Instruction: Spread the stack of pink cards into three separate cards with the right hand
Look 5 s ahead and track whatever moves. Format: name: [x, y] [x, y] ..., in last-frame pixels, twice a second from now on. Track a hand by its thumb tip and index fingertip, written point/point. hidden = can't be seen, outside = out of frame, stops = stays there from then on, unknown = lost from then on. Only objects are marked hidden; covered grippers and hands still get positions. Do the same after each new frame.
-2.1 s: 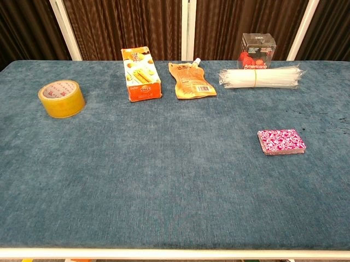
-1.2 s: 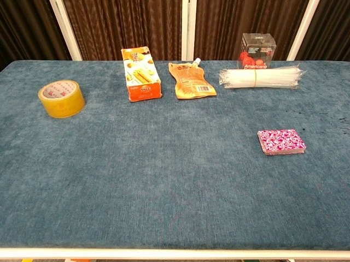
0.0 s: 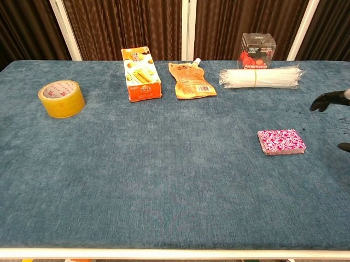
pink patterned cards: [281, 140] [281, 140] [281, 140] [281, 140] [281, 140] [281, 140] [281, 140] [280, 138] [279, 134] [268, 128] [228, 124]
right robot hand: [339, 146]/[312, 110] [302, 149]/[279, 117] [291, 156]/[269, 125] [285, 156]/[265, 127] [285, 155]/[265, 126] [285, 154]/[267, 126] [285, 152]/[268, 128] [284, 150]/[270, 128] [283, 146]/[269, 125] [271, 140]/[258, 119] [231, 136]/[219, 115]

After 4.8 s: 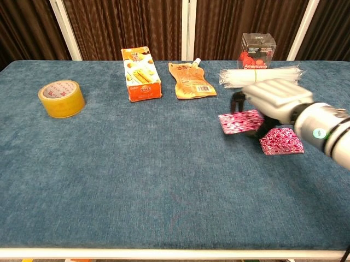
pink patterned cards: [242, 122] [208, 128] [206, 133] stops
pink patterned cards: [279, 140] hidden hidden [279, 140] [279, 140] [279, 140] [279, 140] [279, 140] [279, 140] [280, 139] [279, 131]
right robot hand: [246, 134]/[232, 112] [210, 139]/[199, 120] [213, 144]/[194, 112] [235, 134]/[212, 94] [270, 147]/[245, 110] [290, 155]/[265, 122] [284, 154]/[264, 127] [282, 154]/[264, 129] [281, 153]/[265, 130] [281, 151]/[265, 128] [278, 143]/[264, 120]

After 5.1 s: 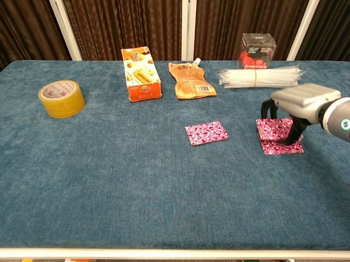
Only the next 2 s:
pink patterned cards: [279, 129] [269, 114] [264, 114] stops
right robot hand: [278, 141]/[264, 118] [269, 125]/[256, 104] [265, 123]/[250, 105] [269, 117]/[246, 82] [349, 98]/[331, 68]

